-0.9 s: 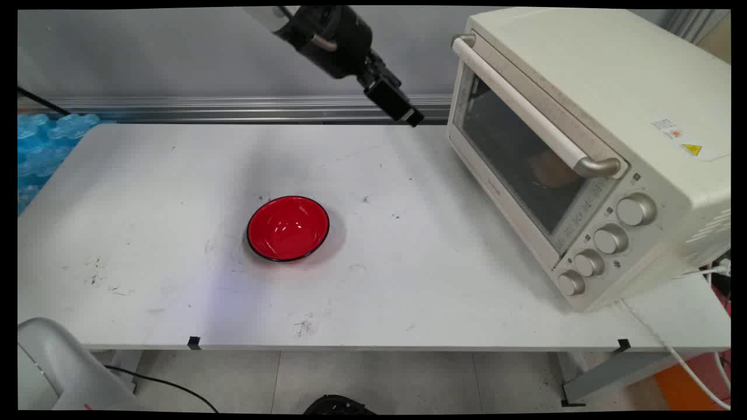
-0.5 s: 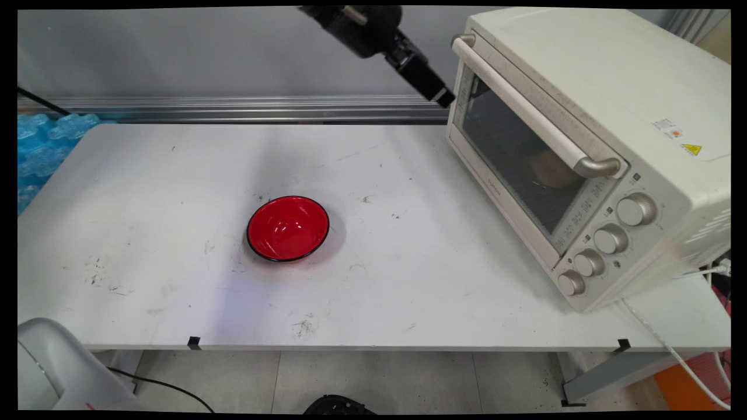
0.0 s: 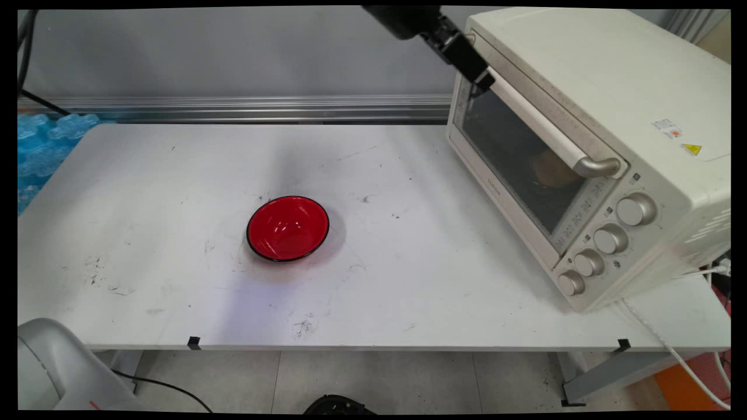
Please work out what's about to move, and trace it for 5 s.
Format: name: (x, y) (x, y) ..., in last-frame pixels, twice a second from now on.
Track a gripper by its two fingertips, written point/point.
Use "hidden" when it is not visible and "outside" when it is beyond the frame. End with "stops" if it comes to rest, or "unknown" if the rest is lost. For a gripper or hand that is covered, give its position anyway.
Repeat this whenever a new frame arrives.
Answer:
cream toaster oven door: (522, 147) (522, 147) (522, 147) (522, 147) (522, 147) (521, 147) (518, 148) (512, 150) (504, 155) (497, 160) (490, 166)
black robot gripper: (484, 89)/(491, 83) (516, 81)/(524, 74) (518, 79)/(526, 72) (518, 77)/(526, 71) (518, 81)/(526, 75) (515, 88)/(524, 83) (508, 95)/(516, 89) (496, 103)/(504, 97) (482, 114)/(490, 108) (467, 127)/(474, 121) (451, 139)/(458, 134)

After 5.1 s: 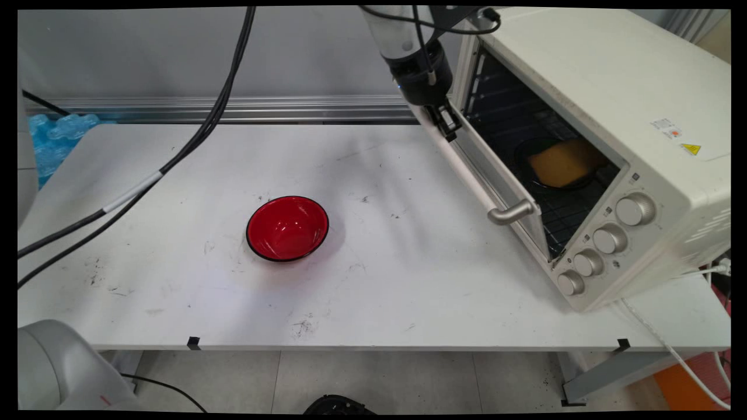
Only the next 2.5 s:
cream toaster oven door: (489, 167) (480, 175) (472, 183) (464, 190) (460, 195) (455, 199)
black robot gripper: (449, 141)/(456, 135) (435, 154)/(442, 148) (421, 167)/(428, 162) (410, 178)/(417, 172) (404, 183)/(411, 177) (397, 188)/(404, 182)

